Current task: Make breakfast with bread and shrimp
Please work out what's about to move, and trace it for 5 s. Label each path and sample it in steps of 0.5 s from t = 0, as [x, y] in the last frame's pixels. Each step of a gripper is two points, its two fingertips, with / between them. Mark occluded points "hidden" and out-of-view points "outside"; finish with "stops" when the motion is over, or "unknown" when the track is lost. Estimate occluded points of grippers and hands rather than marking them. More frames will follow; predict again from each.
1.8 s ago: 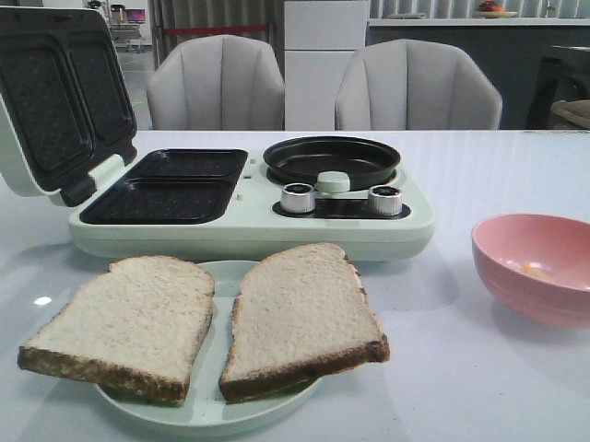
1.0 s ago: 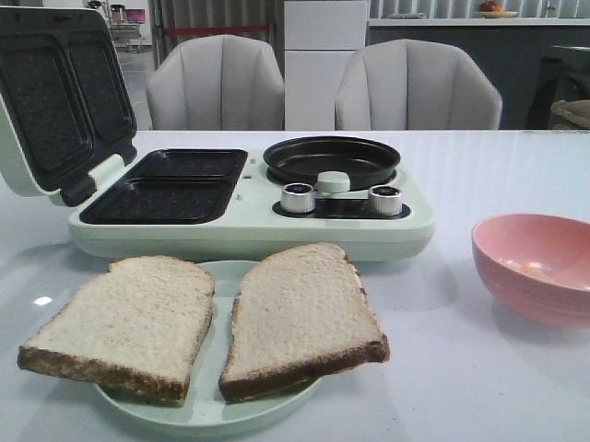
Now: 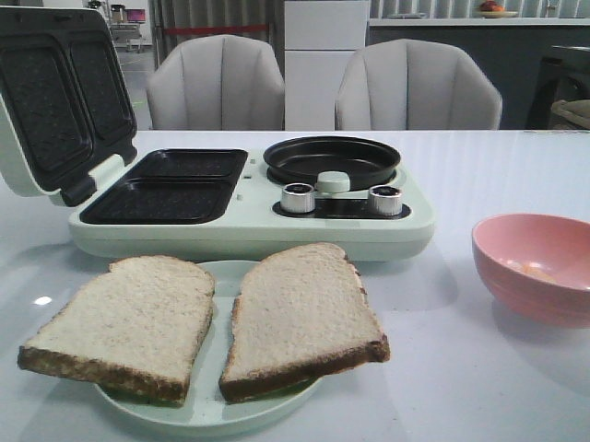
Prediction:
bread slice: [124, 327] [124, 327] [124, 327] [124, 327] [124, 327] [124, 327] [118, 322] [139, 210] [172, 93] [191, 99] [197, 122]
robot's left gripper: outside outside outside outside [28, 257]/[9, 366] [83, 293]/[66, 365] [71, 300]/[66, 326] [57, 132]/[60, 158] [85, 17]/[95, 40] [136, 33]/[142, 49] [164, 85]/[168, 98]

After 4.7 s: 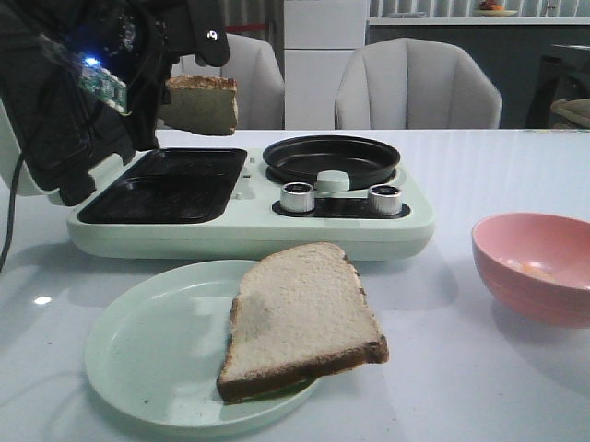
bread slice: [195, 105] [197, 130] [197, 149] [195, 154] stops
robot's left gripper: [152, 50]/[157, 65] [162, 85]/[168, 104] [150, 89]/[162, 129] [100, 32]/[115, 84] [17, 116]/[40, 176] outside outside stops
robot's right gripper: outside outside outside outside outside outside outside outside [518, 258]/[582, 309] [366, 288]/[430, 326] [333, 328]/[382, 358]

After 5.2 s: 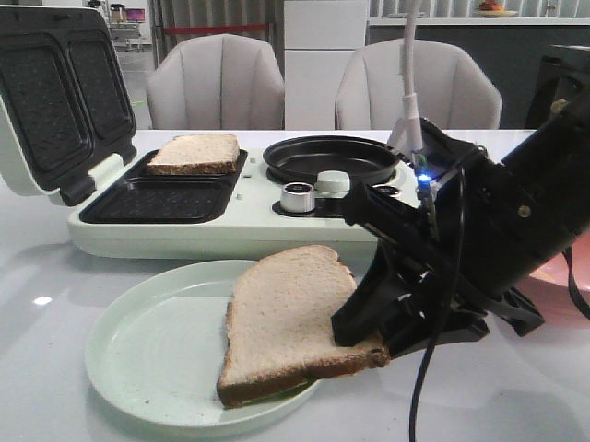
bread slice: [299, 326] [288, 287] [233, 133] [177, 101] [170, 133] [164, 164] [160, 183] stops
robot's right gripper: [341, 331]/[369, 348] [336, 290]/[363, 306] [266, 90]/[289, 114] [188, 110]/[207, 128] [168, 146]/[205, 175] [221, 33]/[256, 51] [448, 69]/[487, 74] outside outside outside outside

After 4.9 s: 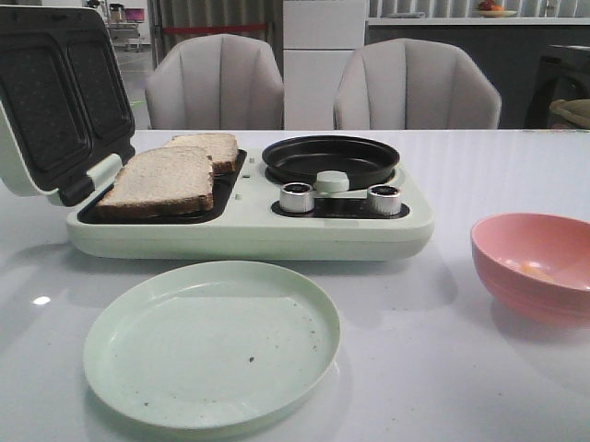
mint green sandwich maker lid: [59, 103] [59, 103] [59, 103] [87, 103] [116, 116] [147, 145] [164, 161] stops

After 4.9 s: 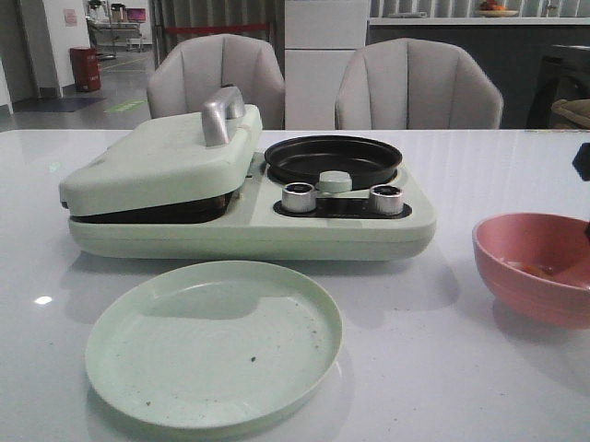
pink bowl: [542, 269] [539, 266] [488, 131] [430, 95] [372, 59] [351, 40] [377, 44] [403, 48] [446, 101] [501, 183] [555, 266]
orange and white shrimp: [532, 274] [528, 271] [462, 145] [411, 119] [359, 94] [326, 92] [314, 122] [302, 152] [298, 164] stops
robot's right gripper: outside outside [529, 93]/[551, 93] outside outside outside outside outside outside outside outside

